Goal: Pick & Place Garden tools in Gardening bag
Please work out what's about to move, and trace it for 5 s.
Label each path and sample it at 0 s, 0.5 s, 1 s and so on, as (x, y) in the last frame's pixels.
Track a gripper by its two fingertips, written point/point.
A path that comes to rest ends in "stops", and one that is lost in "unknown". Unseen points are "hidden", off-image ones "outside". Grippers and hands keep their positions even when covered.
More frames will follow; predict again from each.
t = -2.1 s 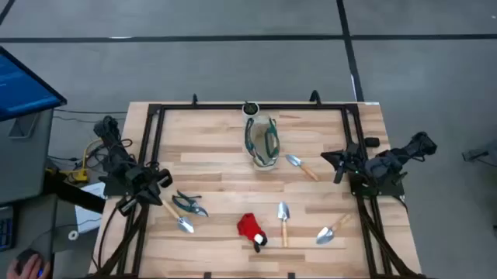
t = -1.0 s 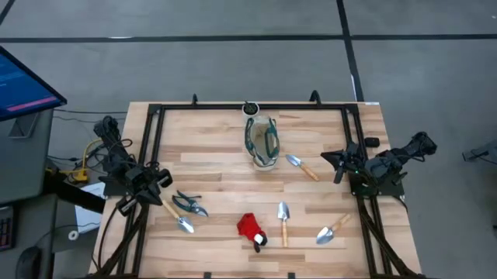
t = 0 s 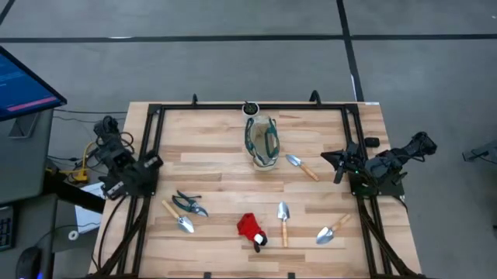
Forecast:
red and black gardening glove: (252, 231) (252, 231) (252, 231) (252, 231) (252, 231) (252, 231) (252, 231) (251, 227) (251, 222) (251, 200) (257, 131)
robot's left gripper: (143, 176)/(143, 176) (138, 144)/(138, 144) (199, 166)/(199, 170) (244, 181)/(247, 195) (265, 195)/(264, 210) (273, 215)/(266, 230) (271, 232)/(263, 244) (261, 234)/(254, 245) (257, 231)/(252, 239) (267, 202)/(267, 204) (255, 111)/(257, 112)

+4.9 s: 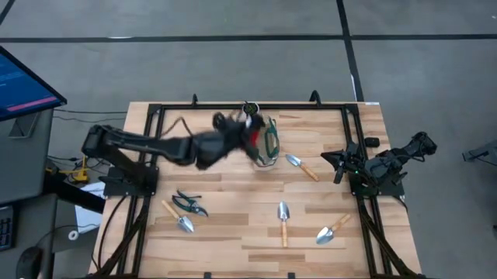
red and black gardening glove: (254, 131) (268, 130) (269, 131) (269, 131) (270, 132) (270, 133) (270, 137) (263, 143) stops
robot's left gripper: (255, 119)/(257, 121) (268, 119)/(270, 120) (268, 118)/(270, 119) (270, 115)/(272, 116) (273, 116)/(275, 117) (274, 119)/(277, 121) (272, 119)/(280, 125) (265, 114)/(278, 122) (245, 123)/(255, 137) (220, 161)/(228, 175) (215, 158)/(221, 172)

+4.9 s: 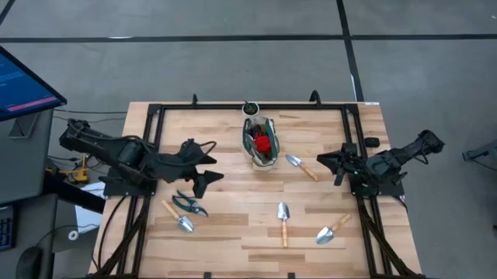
robot's left gripper: (217, 160)/(224, 174) (211, 154)/(216, 168) (211, 155)/(216, 170) (211, 155)/(215, 170) (211, 155)/(215, 170) (211, 155)/(215, 170) (210, 155)/(215, 170) (211, 155)/(216, 170) (210, 158)/(212, 172) (204, 153)/(205, 168) (203, 153)/(204, 168)
robot's right gripper: (316, 158)/(317, 155) (304, 152)/(306, 149) (283, 143)/(286, 140) (268, 139)/(270, 137) (256, 135)/(256, 134) (260, 137)/(260, 137) (275, 125)/(275, 125) (286, 132)/(286, 132) (295, 120)/(296, 119) (264, 127)/(265, 125) (263, 141)/(265, 139)

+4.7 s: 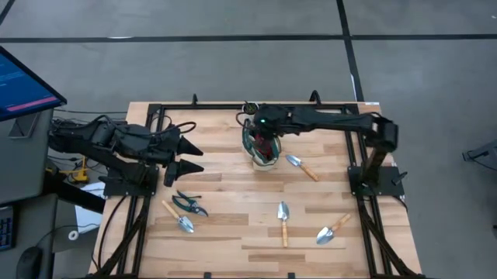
robot's left gripper: (203, 153)/(204, 168) (202, 154)/(203, 169) (192, 186)/(194, 200) (181, 211)/(181, 227) (176, 218)/(174, 234) (176, 215)/(173, 231) (181, 211)/(178, 227) (177, 210)/(174, 225) (176, 212)/(173, 225) (175, 214)/(174, 219) (177, 215)/(177, 217)
robot's right gripper: (260, 132)/(261, 130) (263, 138)/(264, 135) (282, 135)/(283, 132) (288, 153)/(291, 146) (302, 156)/(305, 149) (307, 165)/(310, 159) stops

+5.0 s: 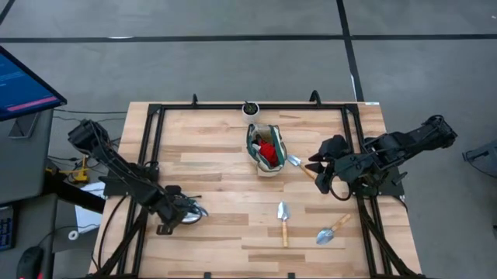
metal trowel with wooden handle: (181, 215) (184, 216) (188, 218) (190, 219) (193, 220) (198, 214) (203, 203) (211, 190) (216, 173) (220, 160) (226, 158)
robot's left gripper: (177, 215)/(177, 217) (182, 219)/(182, 221) (186, 222)/(186, 225) (189, 224)/(189, 227) (190, 224)/(190, 226) (196, 215)/(196, 217) (205, 202)/(205, 204) (216, 189)/(216, 190) (221, 170)/(220, 171) (222, 155)/(222, 154) (227, 149)/(226, 148)
robot's right gripper: (305, 166)/(308, 160) (305, 167)/(308, 161) (304, 169)/(306, 163) (303, 169)/(305, 163) (302, 169)/(305, 163) (302, 169)/(305, 163) (302, 169)/(305, 163) (296, 170)/(298, 163) (283, 174)/(284, 166) (264, 183)/(263, 174) (245, 173)/(244, 160)

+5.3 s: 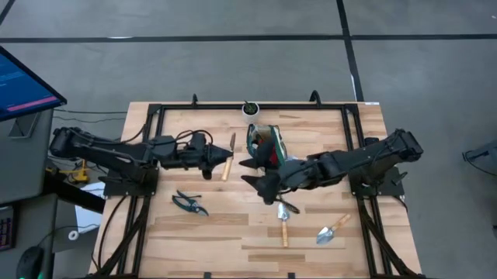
metal trowel with wooden handle: (229, 157) (232, 162) (232, 162) (233, 163) (234, 164) (236, 165) (243, 168) (251, 171) (265, 169) (296, 160) (320, 151)
robot's left gripper: (233, 156)/(233, 154) (236, 162)/(236, 160) (236, 162)/(236, 160) (237, 163)/(238, 161) (238, 163)/(238, 161) (238, 163)/(238, 161) (238, 164)/(238, 161) (237, 158)/(236, 153) (233, 146)/(231, 141) (217, 131)/(213, 129) (190, 118)/(183, 122)
robot's right gripper: (241, 175)/(239, 163) (235, 182)/(232, 169) (232, 183)/(228, 170) (230, 181)/(227, 169) (229, 176)/(227, 166) (228, 173)/(227, 169) (228, 177)/(227, 173) (234, 179)/(233, 175) (252, 175)/(252, 170) (285, 162)/(285, 158) (309, 153)/(310, 148)

